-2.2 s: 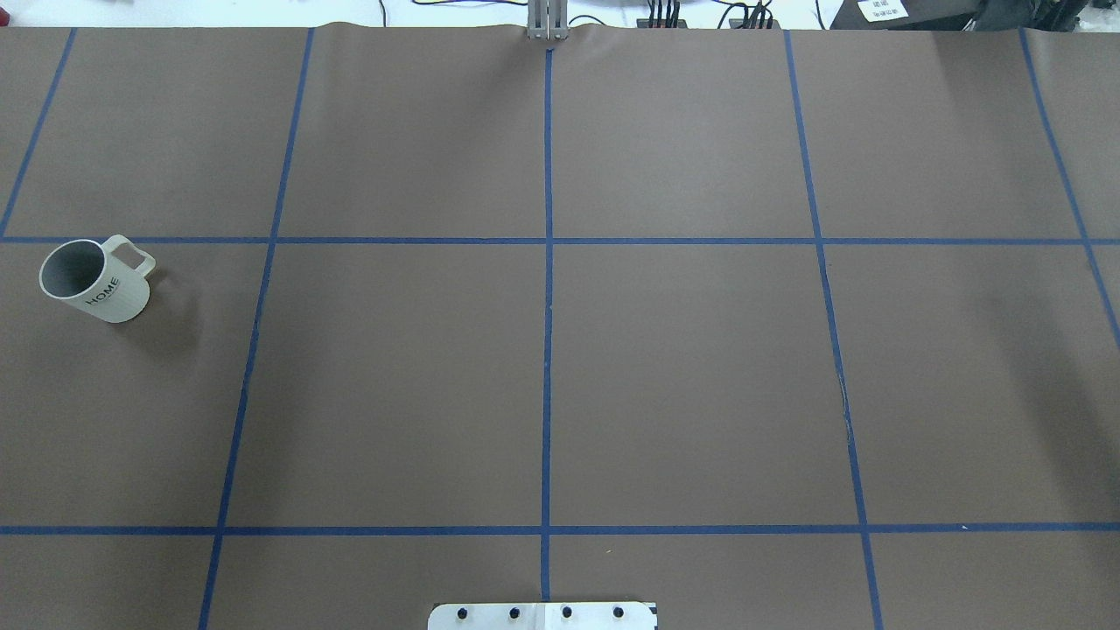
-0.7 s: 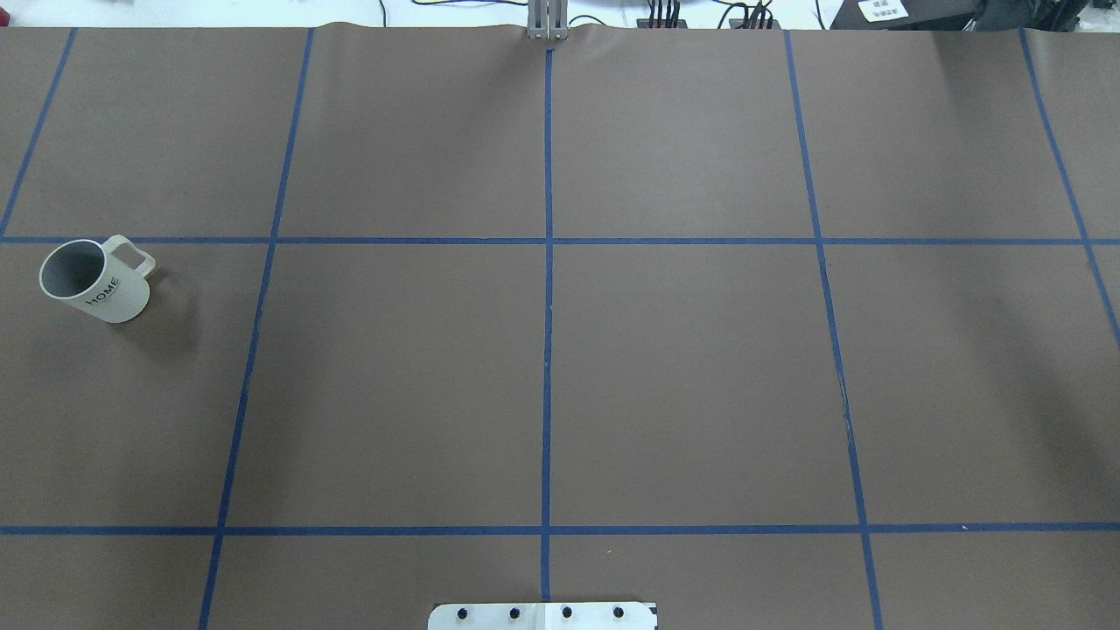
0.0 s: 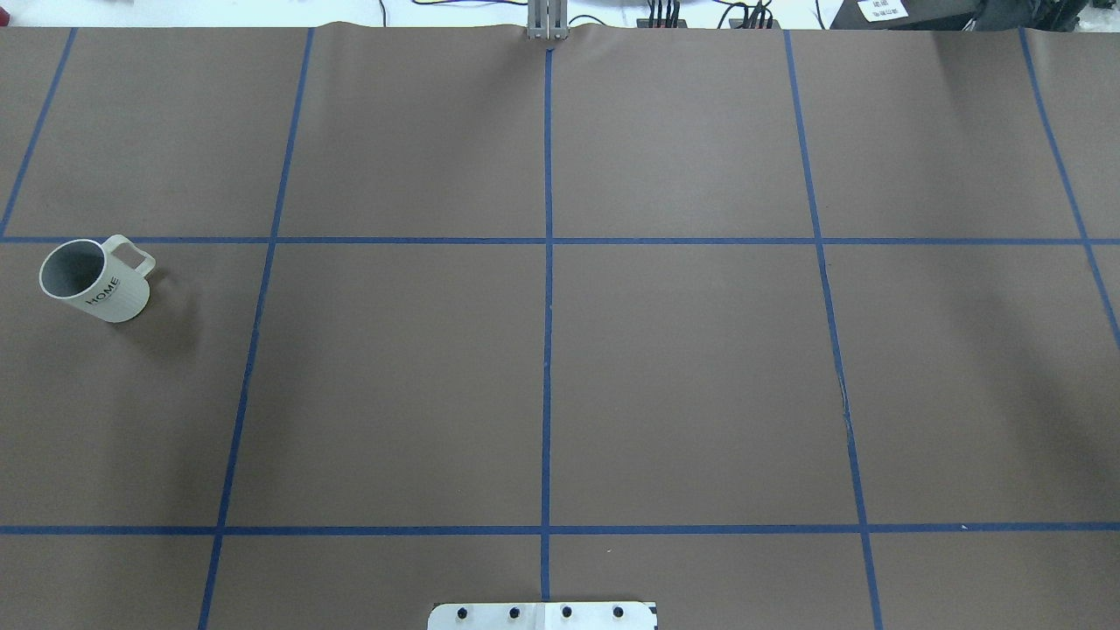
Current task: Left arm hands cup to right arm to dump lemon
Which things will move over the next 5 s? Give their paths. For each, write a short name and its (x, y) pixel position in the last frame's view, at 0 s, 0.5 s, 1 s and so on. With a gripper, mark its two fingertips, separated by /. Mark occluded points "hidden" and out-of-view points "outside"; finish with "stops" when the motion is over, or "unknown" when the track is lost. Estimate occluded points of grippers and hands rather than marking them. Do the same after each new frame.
white HOME mug: (98, 280) (98, 280) (98, 280) (98, 280) (98, 280) (98, 280) (100, 282) (103, 285) (114, 251) (163, 152) (244, 64)
robot's left gripper: outside outside outside/(48, 248) (7, 255)/(70, 262) (50, 265)/(68, 267) (59, 269)/(69, 271) (65, 275)/(75, 277) (73, 277)/(75, 277) (77, 244)/(79, 245) (121, 168)/(123, 167) (205, 80)/(207, 77)
robot's right gripper: outside outside (1115, 166)/outside (1114, 167)/outside (1115, 167)/outside (1115, 168)/outside (1115, 169)/outside (1115, 168)/outside (1089, 132)/outside (1016, 101)/(1074, 57) (869, 77)/(929, 31)

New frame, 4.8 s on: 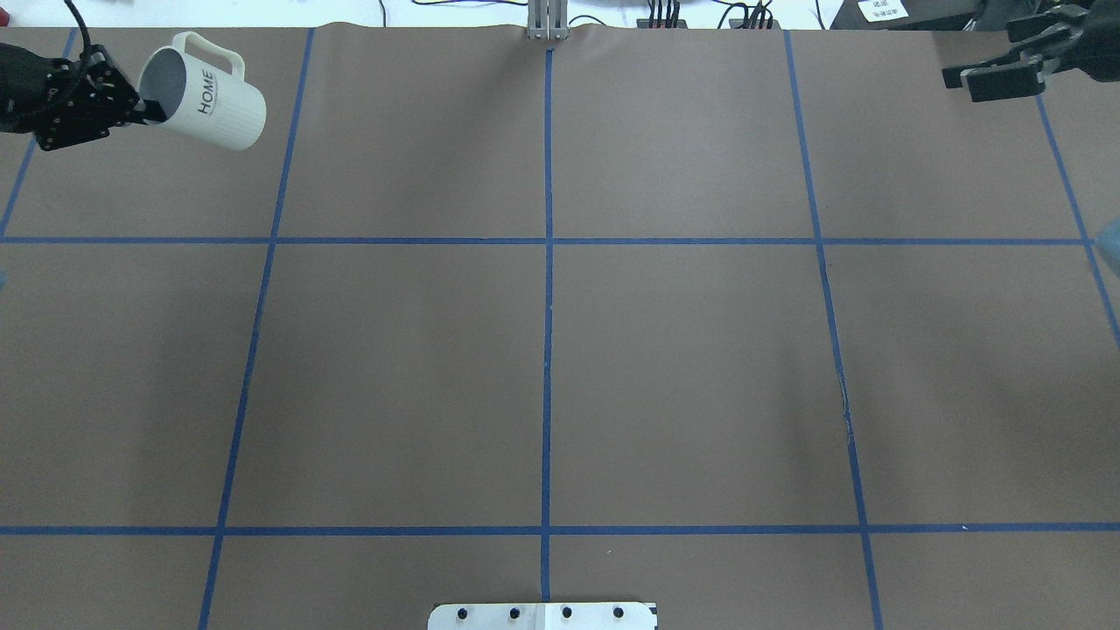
white HOME mug: (203, 94) (306, 32) (414, 55) (476, 97) (498, 105) (525, 120) (553, 134) (564, 140) (577, 152) (583, 159) (582, 165)
robot's left gripper: (168, 117)/(169, 115) (269, 51)/(270, 47) (382, 90)/(383, 87) (435, 124)/(437, 121) (465, 127)/(467, 124) (490, 138)/(492, 135) (506, 153)/(508, 150) (523, 169)/(525, 166) (532, 179)/(534, 175) (538, 186)/(540, 183) (538, 187)/(541, 184)
robot's right gripper: (943, 78)/(1002, 34) (761, 79)/(824, 28) (646, 94)/(716, 42) (594, 134)/(661, 75) (571, 160)/(633, 94) (556, 181)/(618, 116) (553, 191)/(614, 126) (555, 192)/(615, 127) (556, 193)/(615, 128) (556, 194)/(615, 130) (557, 203)/(609, 146)

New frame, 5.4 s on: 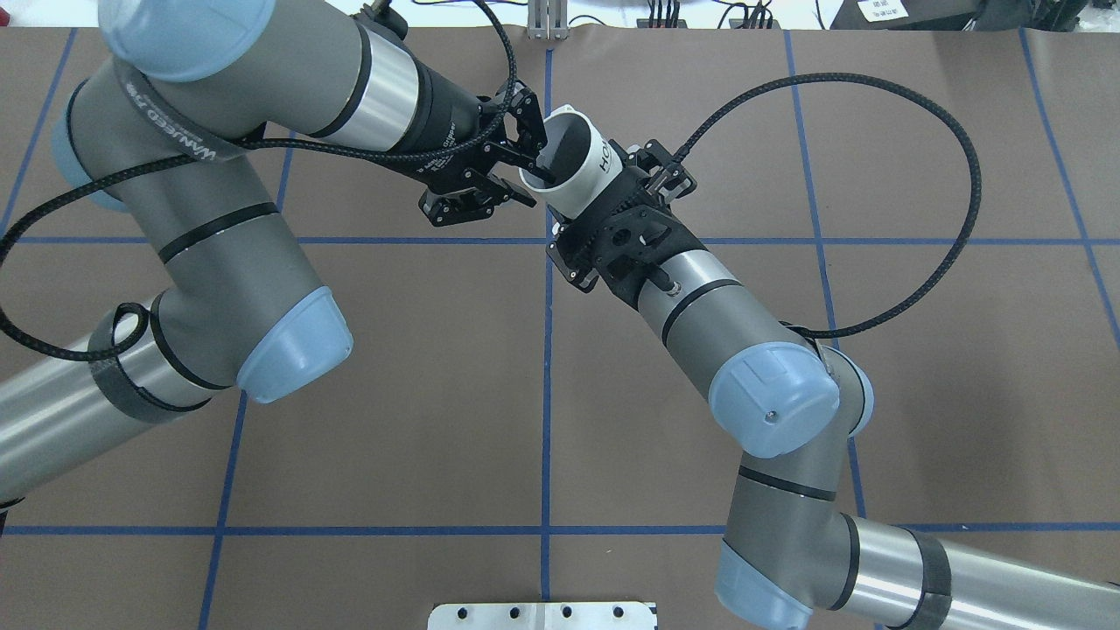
white HOME mug: (581, 170) (608, 146) (634, 122) (670, 94) (807, 53) (989, 81) hidden hidden hidden hidden hidden
robot's left gripper: (523, 200)/(551, 167) (455, 173)/(517, 105) (328, 131)/(399, 79) (166, 148)/(244, 140) outside/(62, 184) outside/(1, 194) outside outside stops
robot's right gripper: (558, 205)/(611, 150) (565, 203)/(618, 149) (588, 180)/(648, 133) (632, 134)/(697, 95) (773, 87)/(839, 49) (959, 124)/(1029, 88) (1100, 211)/outside outside outside outside outside

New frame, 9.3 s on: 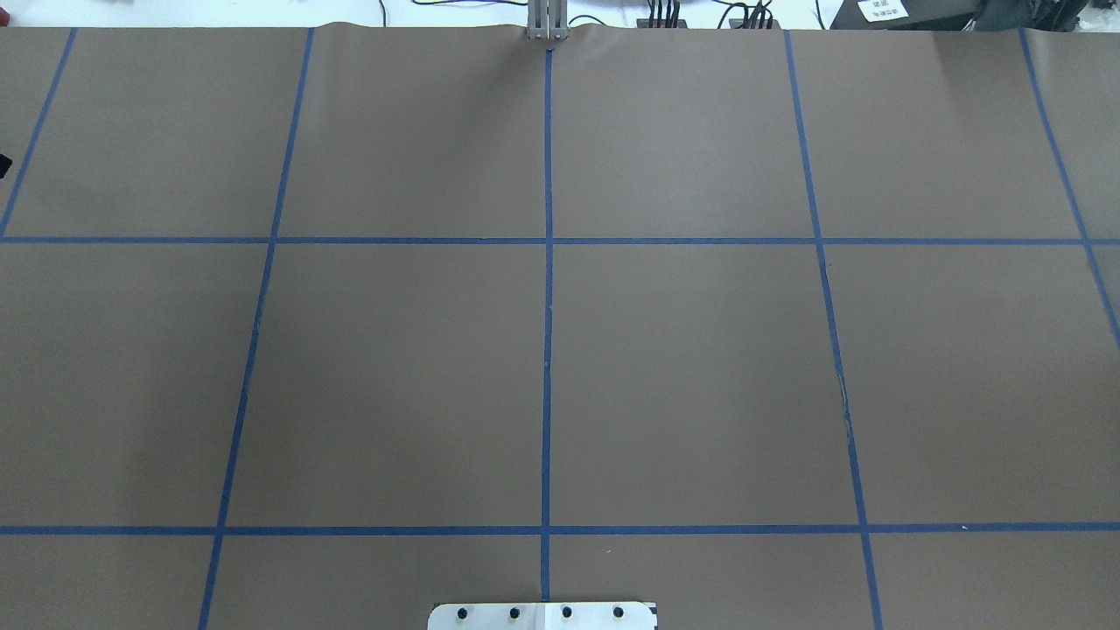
white HOME mug: hidden hidden hidden hidden hidden hidden hidden (1072, 132) (946, 89) (778, 61) (665, 73)
robot's left gripper: outside/(14, 174) outside/(13, 174) outside/(11, 176) outside/(9, 179) outside/(10, 180) outside/(11, 180) outside/(11, 180) outside/(24, 176) (57, 143)/(125, 154) (209, 134)/(279, 131) (345, 112)/(413, 90)
robot's right gripper: outside outside outside outside outside outside outside (1017, 163)/(1075, 131) (865, 111)/(919, 79) (732, 95)/(787, 64) (631, 107)/(689, 78)

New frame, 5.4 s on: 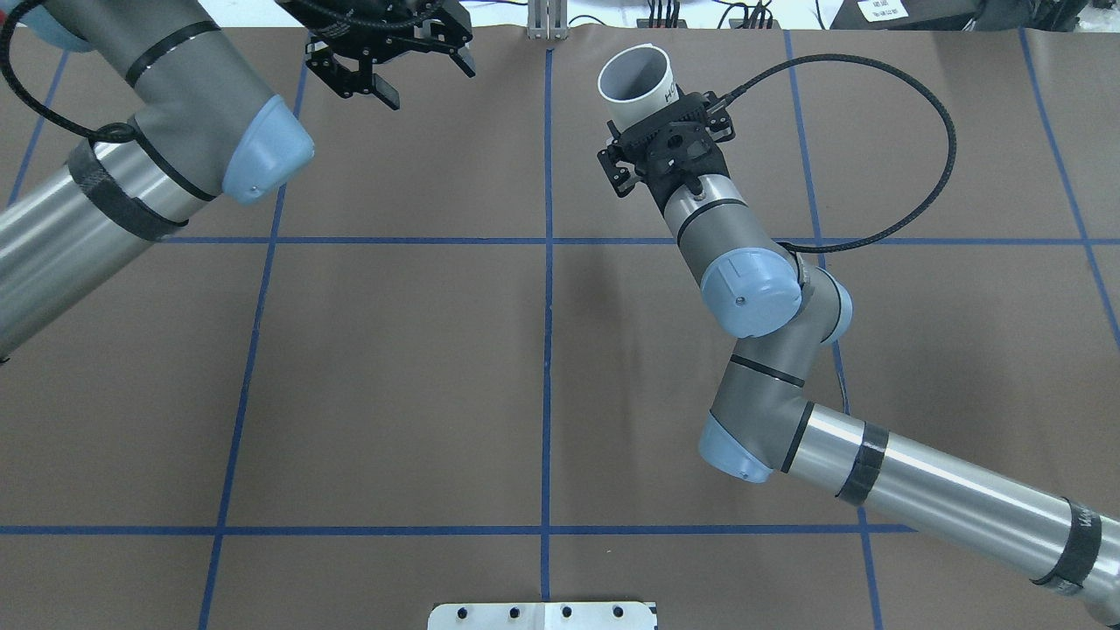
white HOME mug: (641, 93) (589, 108) (567, 127) (565, 127) (562, 126) (562, 126) (562, 128) (564, 131) stops
robot's left gripper: (409, 104)/(476, 73) (446, 111)/(514, 74) (462, 119)/(529, 80) (490, 131)/(536, 106) (510, 142)/(537, 128) (516, 147)/(538, 137) (523, 147)/(533, 142) stops
robot's right gripper: (614, 127)/(670, 94) (580, 143)/(631, 103) (555, 161)/(609, 126) (549, 159)/(605, 125) (544, 159)/(602, 125) (543, 159)/(601, 125) (543, 160)/(601, 126) (545, 162)/(602, 128) (542, 171)/(606, 133) (543, 173)/(607, 134) (541, 189)/(607, 150)

